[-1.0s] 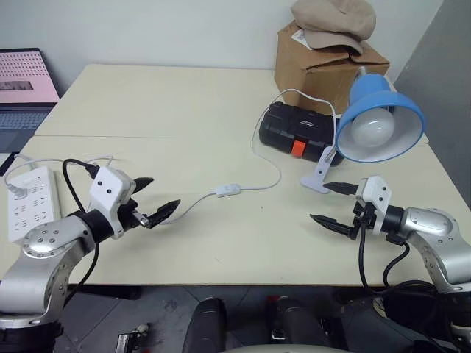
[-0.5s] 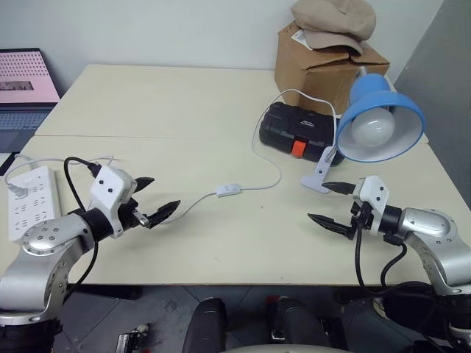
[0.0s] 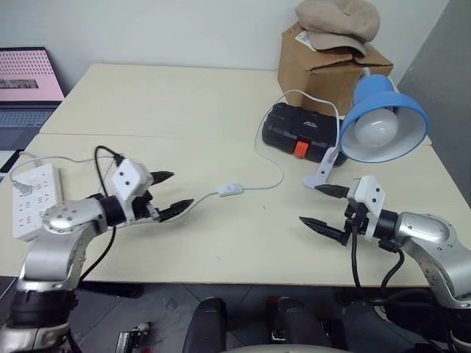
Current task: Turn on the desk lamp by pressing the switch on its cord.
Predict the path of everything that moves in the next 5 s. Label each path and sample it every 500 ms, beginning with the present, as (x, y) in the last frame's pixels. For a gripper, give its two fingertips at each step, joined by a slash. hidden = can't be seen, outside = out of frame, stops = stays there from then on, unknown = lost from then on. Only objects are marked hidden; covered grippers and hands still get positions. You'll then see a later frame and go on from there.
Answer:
white inline cord switch: (229, 190) (229, 190) (229, 190) (230, 190) (246, 179) (250, 176) (256, 180) (265, 187) (270, 185) stops
left gripper: (174, 174)/(194, 199) (213, 177)/(223, 204) (221, 180)/(227, 201) (223, 186)/(227, 197) (236, 177)/(244, 188) (239, 175)/(250, 185) (245, 179)/(256, 188) (254, 185)/(264, 196) (261, 184)/(270, 195) stops
right gripper: (314, 187)/(299, 217) (310, 196)/(290, 222) (310, 199)/(288, 224) (311, 199)/(288, 223) (267, 201)/(246, 202) (262, 191)/(246, 179) (268, 189)/(253, 177) (309, 200)/(290, 205) (276, 189)/(272, 181) (271, 190)/(262, 178) (269, 190)/(262, 178)

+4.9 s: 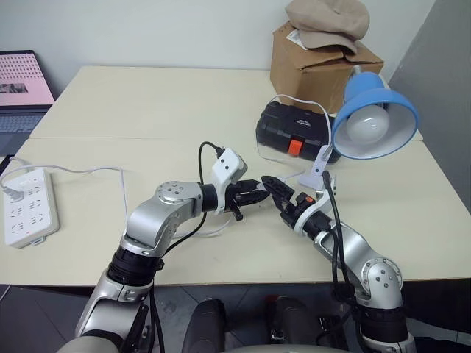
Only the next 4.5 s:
white inline cord switch: (272, 184) (272, 183) (272, 183) (272, 184) (272, 183) (254, 181) (235, 179) (222, 180) (226, 182) (226, 182)
left gripper: (261, 182)/(270, 193) (261, 182)/(270, 193) (261, 182)/(270, 194) (261, 183)/(271, 194) (262, 182)/(272, 194) (244, 180)/(253, 191) (226, 178)/(234, 188) (213, 177)/(221, 188) (200, 179)/(212, 200) (166, 186)/(184, 211)
right gripper: (269, 190)/(261, 176) (269, 190)/(263, 182) (269, 190)/(265, 183) (270, 189)/(266, 182) (270, 188)/(266, 181) (275, 189)/(265, 195) (280, 189)/(265, 209) (282, 191)/(263, 223) (291, 188)/(273, 220) (314, 185)/(299, 217)

